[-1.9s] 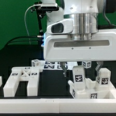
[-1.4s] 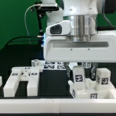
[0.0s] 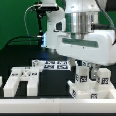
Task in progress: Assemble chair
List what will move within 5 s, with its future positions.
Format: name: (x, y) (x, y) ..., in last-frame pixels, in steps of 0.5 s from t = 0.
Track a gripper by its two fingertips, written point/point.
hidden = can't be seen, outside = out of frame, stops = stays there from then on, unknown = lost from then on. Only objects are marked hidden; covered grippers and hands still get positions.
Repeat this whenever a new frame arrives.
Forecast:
white chair leg: (82, 79) (82, 79) (82, 79) (82, 80) (83, 81) (83, 81) (83, 81) (81, 82) (83, 84) stops
white chair seat with attached leg: (91, 89) (91, 89) (91, 89) (90, 89) (89, 89) (89, 89) (89, 89) (89, 89) stops
gripper: (77, 73)/(90, 78) (70, 72)/(93, 73) (72, 73)/(91, 73) (78, 73)/(87, 75) (82, 74)/(86, 76) (75, 73)/(94, 76) (71, 75)/(95, 76) (75, 76)/(90, 77) (85, 79)/(85, 79) (88, 78)/(89, 78) (74, 71)/(92, 74)

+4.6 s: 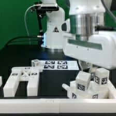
white chair leg: (83, 84) (83, 84) (83, 84) (82, 84) (83, 83) (85, 83) (84, 82) (83, 82) (83, 82) (84, 83) (84, 83)
gripper: (88, 75)/(89, 75) (69, 75)/(91, 78) (72, 81)/(93, 85) (78, 82)/(87, 85) (79, 81)/(83, 85) (91, 81)/(90, 85) (88, 78)/(91, 87) (81, 75)/(95, 82) (77, 77)/(98, 81) (85, 78)/(92, 81) (88, 79)/(91, 83)

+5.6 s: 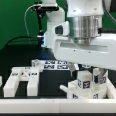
white chair leg: (84, 84) (84, 84) (82, 83) (81, 83) (82, 83) (84, 84) (84, 84) (82, 84) (83, 84) (85, 85) (86, 85)
white chair seat with attached leg: (87, 89) (87, 89) (86, 90) (87, 90) (88, 90) (89, 90) stops
gripper: (77, 77)/(97, 82) (70, 80)/(94, 80) (75, 80)/(86, 80) (80, 79)/(86, 83) (80, 79)/(85, 84) (74, 78)/(96, 83) (70, 80)/(94, 80) (77, 80)/(87, 81) (80, 78)/(86, 82) (80, 79)/(85, 84) (76, 78)/(97, 83)

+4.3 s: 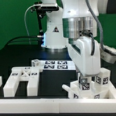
white chair leg: (85, 85) (86, 85) (86, 85) (86, 85) (81, 84) (83, 86) (83, 86) (84, 86) (84, 86) (81, 86) (82, 86)
white chair seat with attached leg: (89, 90) (89, 90) (89, 90) (89, 90) (90, 91) (95, 93) stops
gripper: (80, 79)/(83, 83) (78, 77)/(95, 83) (74, 79)/(98, 82) (75, 80)/(95, 82) (77, 79)/(86, 81) (80, 79)/(83, 83) (81, 79)/(82, 84) (77, 77)/(91, 84) (73, 78)/(95, 82) (73, 80)/(87, 82) (77, 80)/(86, 83)

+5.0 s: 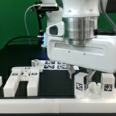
gripper: (77, 80)/(86, 83) (81, 80)/(82, 84) (81, 78)/(79, 83) (85, 69)/(84, 77) (84, 69)/(85, 78) (83, 63)/(94, 68) (80, 63)/(97, 68) (70, 69)/(93, 69) (69, 69)/(92, 70) (66, 78)/(88, 80) (67, 93)/(89, 95)

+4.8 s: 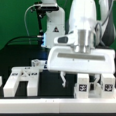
white chair leg: (83, 86) (83, 86) (83, 85) (79, 80) (73, 69) (72, 64) (73, 73) (77, 80) (82, 85) (83, 88) (81, 87)
white chair seat with attached leg: (94, 93) (94, 92) (94, 91) (90, 88) (84, 77) (84, 68) (83, 72) (85, 74) (88, 78) (89, 80) (88, 80)
gripper: (68, 89)/(91, 90) (67, 94)/(89, 96) (72, 94)/(82, 95) (74, 94)/(75, 94) (65, 75)/(66, 75) (68, 68)/(69, 68) (68, 67)/(68, 67) (65, 71)/(66, 70) (73, 76)/(74, 76) (72, 77)/(73, 77) (72, 76)/(73, 76)

